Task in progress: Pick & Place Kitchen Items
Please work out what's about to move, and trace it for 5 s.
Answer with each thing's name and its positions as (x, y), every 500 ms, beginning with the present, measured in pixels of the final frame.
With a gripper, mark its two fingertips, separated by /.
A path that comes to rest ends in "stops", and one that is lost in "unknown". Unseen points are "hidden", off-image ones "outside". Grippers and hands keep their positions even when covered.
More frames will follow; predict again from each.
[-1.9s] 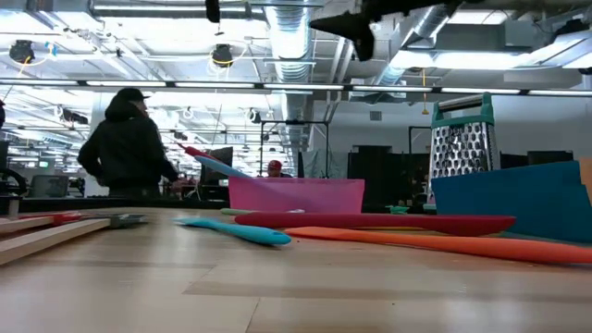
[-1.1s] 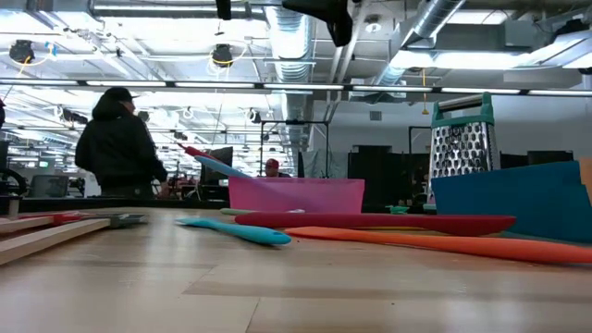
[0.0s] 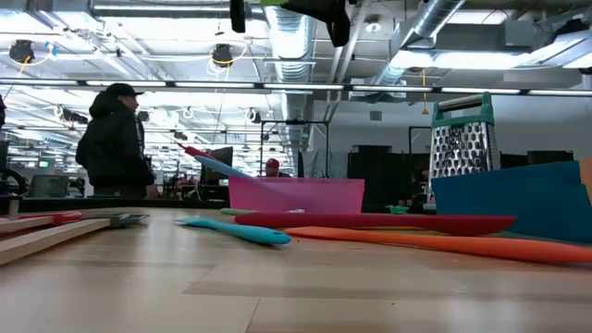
green silicone spatula: (274, 1) (290, 7) (359, 24) (497, 102) (542, 148) hidden hidden hidden hidden hidden hidden
robot's left gripper: outside outside outside outside outside (227, 25)/(228, 1) (140, 80)/(126, 52) (112, 124)/(86, 102) (58, 139)/outside (31, 160)/outside outside
robot's right gripper: outside/(282, 5) outside (333, 15)/(333, 16) (483, 118)/(483, 118) (547, 172)/(548, 172) (536, 176)/(545, 176) (521, 176)/(540, 176) (523, 174)/(541, 177) (513, 172)/(531, 177) stops

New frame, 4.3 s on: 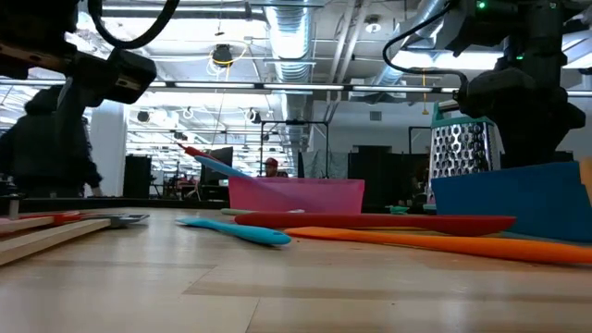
red spatula with wooden handle: (30, 222) (30, 222) (30, 222) (30, 222) (27, 226) (24, 223) (69, 131) (130, 68) (182, 37) (204, 27) (234, 52)
gray spatula with wooden handle: (63, 233) (63, 233) (63, 233) (63, 233) (73, 236) (117, 250) (127, 249) stops
robot's left gripper: (57, 154)/outside (14, 191)/outside (8, 209)/outside (17, 223)/outside (43, 238)/outside (6, 239)/outside (60, 124)/(47, 121) (191, 32)/(188, 27) outside outside (252, 20)/(253, 17)
robot's right gripper: (513, 172)/(530, 177) (513, 172)/(530, 177) (513, 172)/(530, 177) (513, 172)/(529, 176) (513, 172)/(529, 176) (514, 172)/(528, 176) (508, 167)/(522, 172) (415, 93)/(423, 109) (345, 16)/(349, 41) outside/(317, 7) outside/(299, 2)

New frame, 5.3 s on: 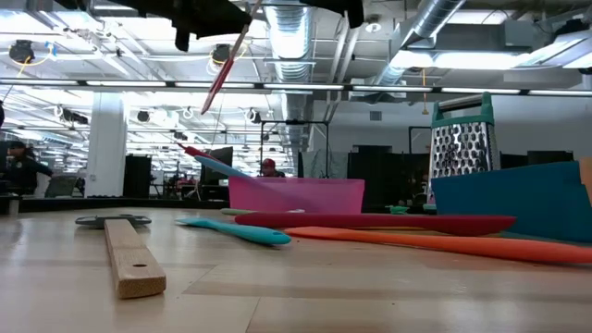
red spatula with wooden handle: (236, 50) (242, 56) (244, 55) (250, 57) (308, 51) (437, 70) hidden hidden hidden (446, 48) (469, 73)
robot's left gripper: (249, 22)/(250, 19) (254, 33)/(256, 30) (256, 30)/(258, 27) (259, 24)/(259, 22) outside outside outside stops
robot's right gripper: outside outside/(286, 2) outside/(282, 7) outside outside (395, 27)/(395, 27) outside outside outside outside (446, 78)/(446, 78)

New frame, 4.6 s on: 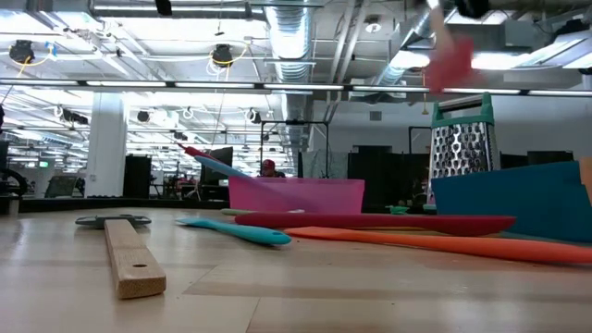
red spatula with wooden handle: (446, 48) (475, 79) (503, 110) (532, 141) (513, 160) (493, 180) (489, 189) stops
robot's left gripper: outside outside outside outside outside outside outside (119, 21)/outside outside outside outside
robot's right gripper: (416, 8)/(416, 9) (449, 90)/(449, 90) (444, 115)/(444, 115) (434, 126)/(435, 126) (433, 139)/(433, 139) (433, 151)/(437, 151) (425, 137)/(435, 140) (417, 78)/(432, 91) (420, 73)/(434, 87) (426, 75)/(441, 88) (425, 75)/(443, 89)

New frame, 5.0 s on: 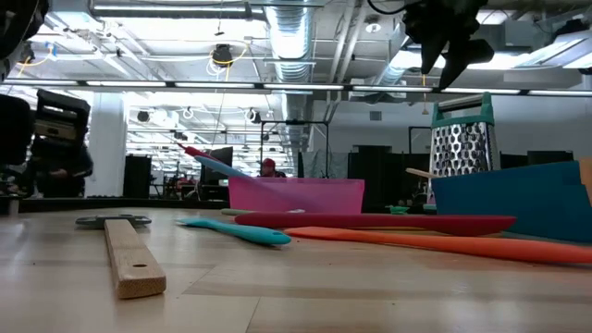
robot's left gripper: outside outside outside outside outside outside outside outside outside (18, 176)/(17, 175) outside
robot's right gripper: (425, 75)/(443, 89) (425, 75)/(443, 89) (425, 75)/(443, 89) (425, 75)/(443, 89) (422, 68)/(439, 85) (421, 68)/(437, 85) (420, 68)/(437, 85) (418, 67)/(435, 84) (419, 67)/(435, 84) (419, 67)/(434, 84) (414, 66)/(429, 83)

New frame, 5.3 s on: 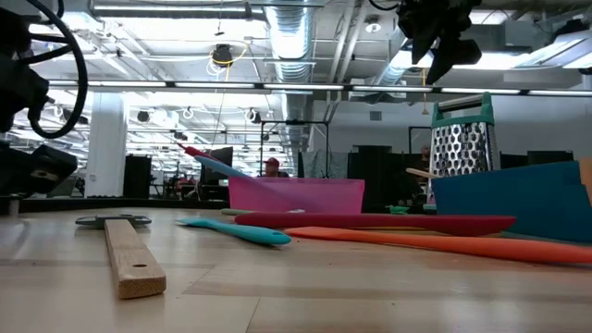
gray spatula with wooden handle: (127, 249) (127, 249) (127, 249) (136, 248) (161, 245) (185, 241) (194, 239) stops
pink silicone spatula: hidden hidden hidden (25, 251) (52, 239) (80, 194) (68, 204) (32, 283) stops
robot's left gripper: outside outside outside outside outside outside (5, 75)/(0, 72) (71, 80)/(65, 76) (32, 206)/outside outside (13, 308)/outside
robot's right gripper: (415, 66)/(430, 83) (415, 66)/(430, 83) (415, 66)/(430, 83) (415, 66)/(430, 83) (414, 52)/(426, 74) (368, 12)/(368, 42) outside/(350, 11) outside/(367, 7) (369, 17)/(362, 50) (360, 13)/(362, 57) outside/(366, 45)

